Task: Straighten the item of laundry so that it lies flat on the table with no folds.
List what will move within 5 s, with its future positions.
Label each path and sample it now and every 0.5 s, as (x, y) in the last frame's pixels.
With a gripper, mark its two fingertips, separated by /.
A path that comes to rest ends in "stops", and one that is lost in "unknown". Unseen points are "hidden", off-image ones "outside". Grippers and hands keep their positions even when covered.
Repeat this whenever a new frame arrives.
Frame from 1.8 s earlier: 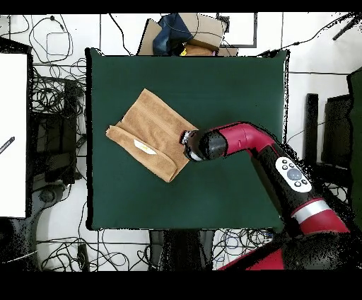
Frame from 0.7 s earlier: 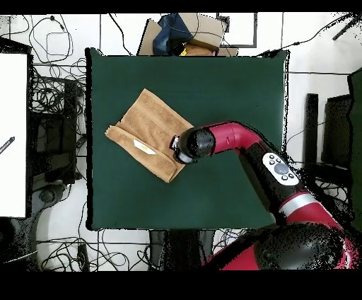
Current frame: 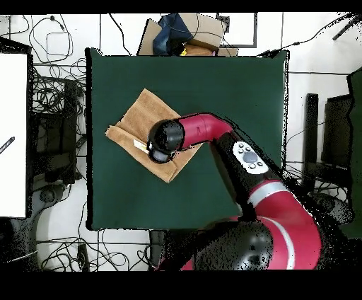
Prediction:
gripper: (156, 151)/(165, 154) (142, 152)/(152, 156) (150, 153)/(159, 156) (155, 148)/(164, 153) (157, 145)/(166, 150) (161, 145)/(170, 150) (160, 145)/(168, 150) (155, 142)/(163, 147) (152, 142)/(160, 148) (132, 145)/(139, 153) (112, 147)/(115, 157)

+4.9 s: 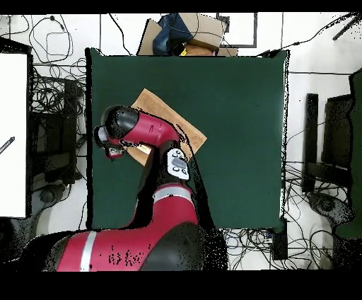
gripper: (112, 147)/(115, 157) (118, 152)/(117, 162) (123, 146)/(119, 156) (124, 141)/(118, 150) (132, 143)/(126, 151) (141, 141)/(134, 149) (144, 138)/(137, 146) (145, 137)/(138, 145) (145, 137)/(138, 144) (145, 137)/(138, 144) (143, 137)/(140, 140)

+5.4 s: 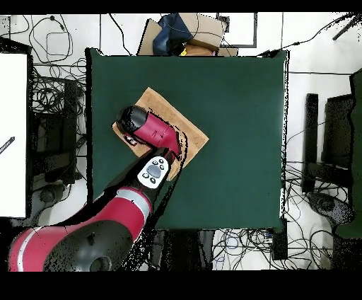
tan towel: (159, 134) (159, 134) (158, 131) (157, 128) (155, 129) stops
gripper: (142, 138)/(142, 138) (142, 138)/(142, 138) (135, 134)/(135, 134) (131, 127)/(131, 127) (129, 129)/(127, 131) (127, 130)/(120, 139) (126, 130)/(119, 139) (141, 127)/(133, 135) (158, 124)/(150, 132) (176, 124)/(167, 131) (184, 127)/(175, 135)

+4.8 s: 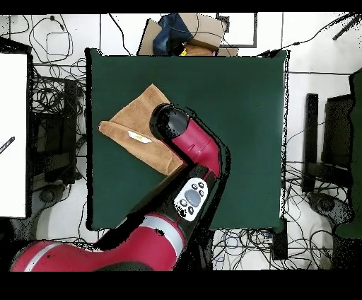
gripper: (183, 125)/(174, 131) (183, 129)/(174, 136) (183, 129)/(174, 135) (181, 127)/(173, 134) (179, 129)/(170, 136) (173, 131)/(165, 138) (168, 130)/(161, 137) (167, 132)/(159, 139) (165, 136)/(157, 143) stops

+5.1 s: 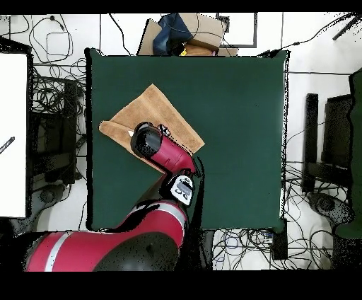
gripper: (165, 135)/(158, 142) (161, 136)/(154, 143) (160, 135)/(153, 143) (162, 135)/(155, 143) (163, 142)/(156, 149) (163, 143)/(156, 150) (162, 142)/(156, 149) (162, 143)/(157, 149) (159, 147)/(159, 147) (158, 147)/(158, 147) (153, 151)/(153, 151)

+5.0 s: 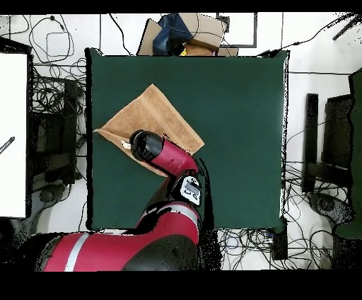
gripper: (152, 152)/(152, 152) (150, 154)/(150, 154) (147, 156)/(147, 156) (144, 153)/(144, 153) (141, 149)/(141, 149) (140, 149)/(140, 149) (146, 146)/(140, 155) (153, 147)/(146, 155) (167, 149)/(160, 157) (171, 151)/(164, 158) (168, 157)/(165, 159)

